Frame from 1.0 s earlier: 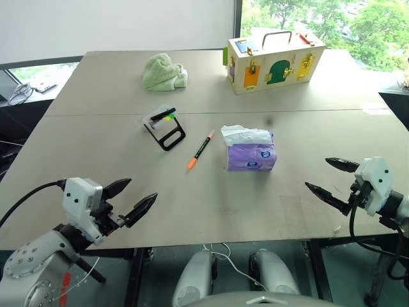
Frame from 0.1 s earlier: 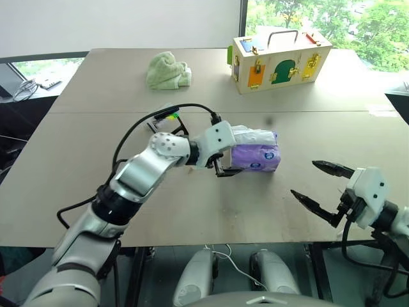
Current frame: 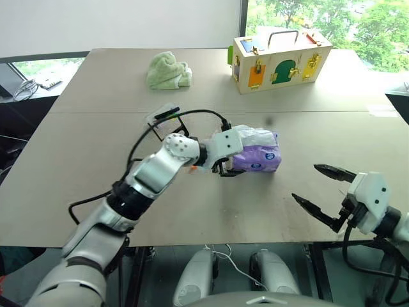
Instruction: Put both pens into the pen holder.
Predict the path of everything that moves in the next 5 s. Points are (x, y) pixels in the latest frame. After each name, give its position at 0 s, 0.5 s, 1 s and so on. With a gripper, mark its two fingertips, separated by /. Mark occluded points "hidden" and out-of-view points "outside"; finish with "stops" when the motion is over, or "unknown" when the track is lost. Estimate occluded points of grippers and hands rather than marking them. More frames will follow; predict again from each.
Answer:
purple tissue pack: (255, 151) (273, 136) (188, 145) (102, 154) (62, 161) stops
orange and black pen: (203, 150) (203, 150) (203, 150) (203, 150) (203, 150) (203, 150) (203, 150) (206, 74) (178, 100) (168, 109) (157, 118)
left gripper: (245, 146)/(247, 170) (257, 136)/(259, 148) (183, 140)/(190, 148) (109, 143)/(121, 147) (127, 121)/(152, 128) (207, 132)/(226, 137) (204, 140)/(209, 142) (208, 49)/(212, 53) (193, 90)/(196, 95) (190, 109)/(200, 126) (187, 129)/(204, 156)
right gripper: (314, 166)/(291, 194) (321, 171)/(297, 200) (302, 163)/(282, 194) (283, 154)/(268, 188) (280, 153)/(265, 187) (288, 153)/(271, 185) (293, 162)/(275, 195) (291, 152)/(273, 185) (282, 145)/(266, 178) (276, 133)/(261, 162) (270, 122)/(257, 146)

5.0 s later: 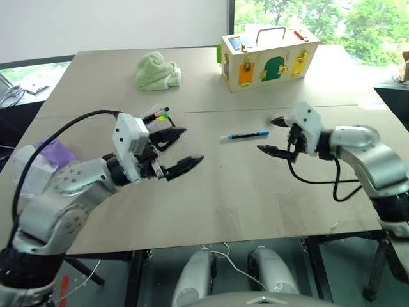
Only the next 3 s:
blue and black pen: (252, 137) (253, 137) (249, 139) (220, 141) (204, 125) (158, 116) (157, 119)
left gripper: (187, 129)/(204, 156) (183, 145)/(203, 171) (186, 142)/(206, 160) (211, 123)/(213, 127) (204, 107)/(206, 111) (168, 98)/(173, 106) (159, 109)/(166, 118)
right gripper: (270, 122)/(257, 146) (258, 131)/(250, 149) (256, 141)/(253, 146) (230, 150)/(226, 155) (233, 139)/(224, 155) (260, 118)/(245, 143) (258, 119)/(243, 143)

